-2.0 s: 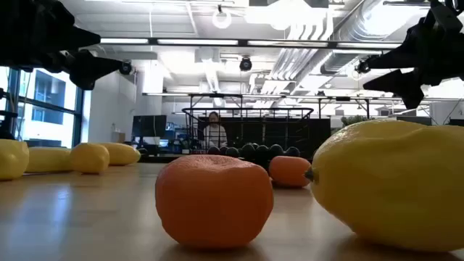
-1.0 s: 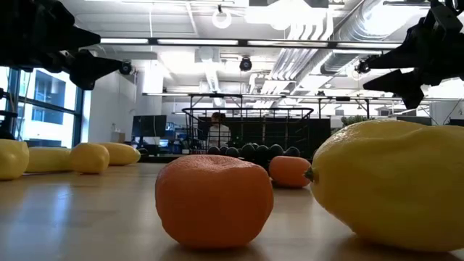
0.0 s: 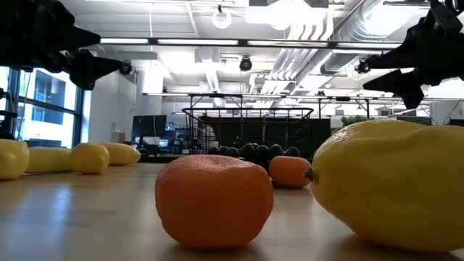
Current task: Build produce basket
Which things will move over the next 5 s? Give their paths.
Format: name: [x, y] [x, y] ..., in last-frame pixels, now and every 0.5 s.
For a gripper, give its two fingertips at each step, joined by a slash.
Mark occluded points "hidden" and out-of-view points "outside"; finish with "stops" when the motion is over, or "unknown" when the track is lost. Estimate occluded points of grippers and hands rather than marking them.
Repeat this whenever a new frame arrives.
robot's right gripper: [367, 67]/[363, 86] [367, 67]/[363, 86] [367, 67]/[363, 86] [367, 67]/[363, 86] [367, 67]/[363, 86] [384, 63]/[373, 87] [406, 72]/[396, 103] [450, 116]/[433, 136] outside/[448, 159] outside/[453, 170] outside/[454, 170]

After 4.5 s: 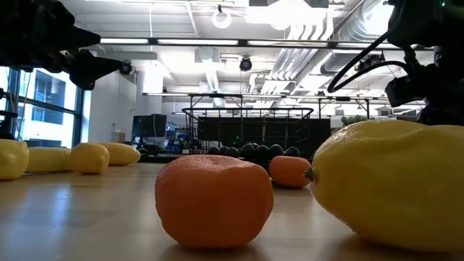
yellow-orange oval fruit: hidden hidden hidden [330, 59] [290, 54] [273, 88] [273, 115] [280, 126] [283, 151] [280, 153] [280, 153]
robot's left gripper: [121, 64]/[100, 41] [121, 64]/[100, 41] [121, 63]/[100, 41] [121, 64]/[100, 41] [121, 64]/[100, 41] [121, 64]/[101, 36] [121, 57]/[103, 21] [123, 53]/[108, 17] [125, 58]/[114, 24] [117, 40]/outside [122, 22]/outside
robot's right gripper: outside/[453, 170] outside/[454, 170] [394, 111]/[397, 122] [308, 51]/[321, 65] [276, 46]/[288, 57] [261, 84]/[272, 88] [260, 109]/[272, 111] [269, 116]/[283, 118] [269, 112]/[284, 114] [266, 99]/[281, 104] [261, 76]/[276, 85]

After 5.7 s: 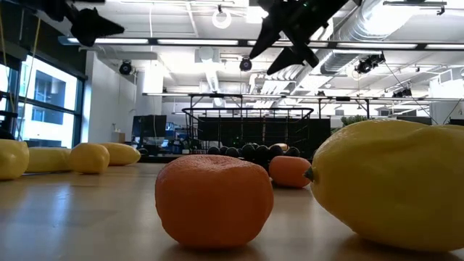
yellow lemon: [90, 158] [90, 158] [90, 158] [90, 158] [91, 157] [105, 146] [150, 104] [193, 70] [212, 73] [218, 98] [214, 135]
robot's left gripper: [125, 32]/[107, 5] [129, 77]/[106, 67] [117, 120]/[84, 120] [112, 146]/[79, 154] [102, 162]/[71, 172] [109, 153]/[94, 158] [154, 108]/[145, 108] [202, 71]/[202, 70] [211, 77]/[215, 76] [219, 102]/[224, 103] [212, 110]/[220, 113]
robot's right gripper: [250, 58]/[266, 73] [256, 60]/[273, 76] [258, 60]/[275, 76] [259, 61]/[275, 76] [259, 61]/[276, 77] [259, 61]/[277, 77] [259, 61]/[278, 76] [264, 72]/[283, 83] [274, 83]/[292, 90] [278, 87]/[296, 93] [282, 92]/[300, 97]

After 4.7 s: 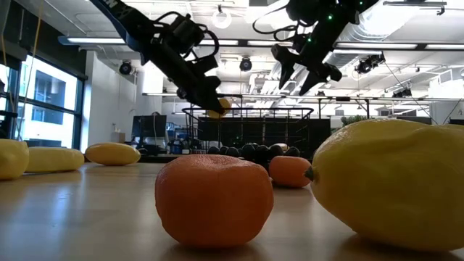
yellow lemon: [218, 108] [212, 152] [206, 156] stops
red chili pepper: hidden hidden hidden hidden hidden hidden hidden hidden hidden [315, 65] [283, 77]
robot's left gripper: [216, 110]/[222, 112] [211, 109]/[219, 111] [214, 79]/[220, 81] [202, 67]/[204, 59] [191, 70]/[191, 60] [180, 73]/[179, 62] [179, 74]/[178, 64] [175, 74]/[173, 65] [174, 75]/[172, 65] [168, 69]/[165, 58] [162, 63]/[160, 52]
robot's right gripper: [279, 89]/[297, 95] [288, 94]/[306, 99] [313, 81]/[332, 90] [361, 93]/[380, 100] [432, 137]/[447, 136] [452, 161]/outside outside outside [412, 126]/[414, 126] [326, 74]/[328, 74] [264, 66]/[265, 67]

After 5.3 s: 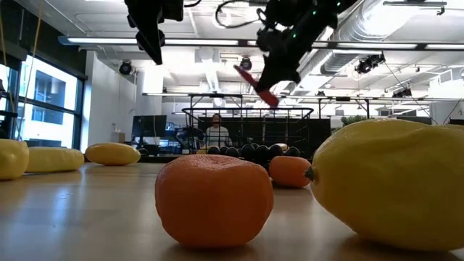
red chili pepper: [258, 87] [264, 116] [266, 132] [268, 148] stops
pale yellow fruit: [7, 159] [7, 159] [7, 159] [7, 159] [7, 159] [7, 159] [7, 159] [7, 159] [7, 159] [11, 159] [51, 138]
robot's left gripper: [160, 64]/[158, 52] [159, 64]/[158, 52] [158, 64]/[157, 52] [140, 65]/[139, 53] [118, 48]/[105, 30] [73, 38]/[39, 13] [29, 76]/outside [34, 119]/outside [23, 147]/outside [17, 165]/outside [46, 147]/[19, 144]
robot's right gripper: [256, 94]/[257, 94] [264, 120]/[265, 122] [262, 119]/[268, 123] [256, 94]/[264, 99] [253, 80]/[261, 85] [252, 69]/[261, 76] [250, 60]/[259, 69] [253, 57]/[262, 66] [255, 56]/[264, 65] [260, 58]/[270, 67] [270, 41]/[279, 50]

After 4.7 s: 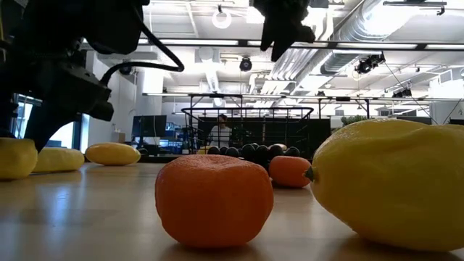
pale yellow fruit: [13, 159] [77, 125] [136, 106] [195, 88] [218, 98] [215, 128] [213, 152] stops
robot's left gripper: [16, 163]/outside [88, 131]/[70, 128] [183, 95]/[178, 92] [217, 79]/[218, 77] [219, 99]/[221, 99] [217, 120]/[221, 121] [215, 120]/[220, 121] [201, 99]/[206, 98] [173, 64]/[177, 60] [138, 43]/[140, 34] [124, 39]/[123, 26]
robot's right gripper: [263, 51]/[272, 60] [273, 37]/[283, 46] [276, 42]/[286, 50] [281, 53]/[290, 59] [283, 57]/[292, 61] [281, 56]/[291, 61] [281, 56]/[291, 61] [278, 50]/[288, 57] [275, 35]/[284, 45] [279, 8]/[285, 27] [285, 19]/[300, 41]

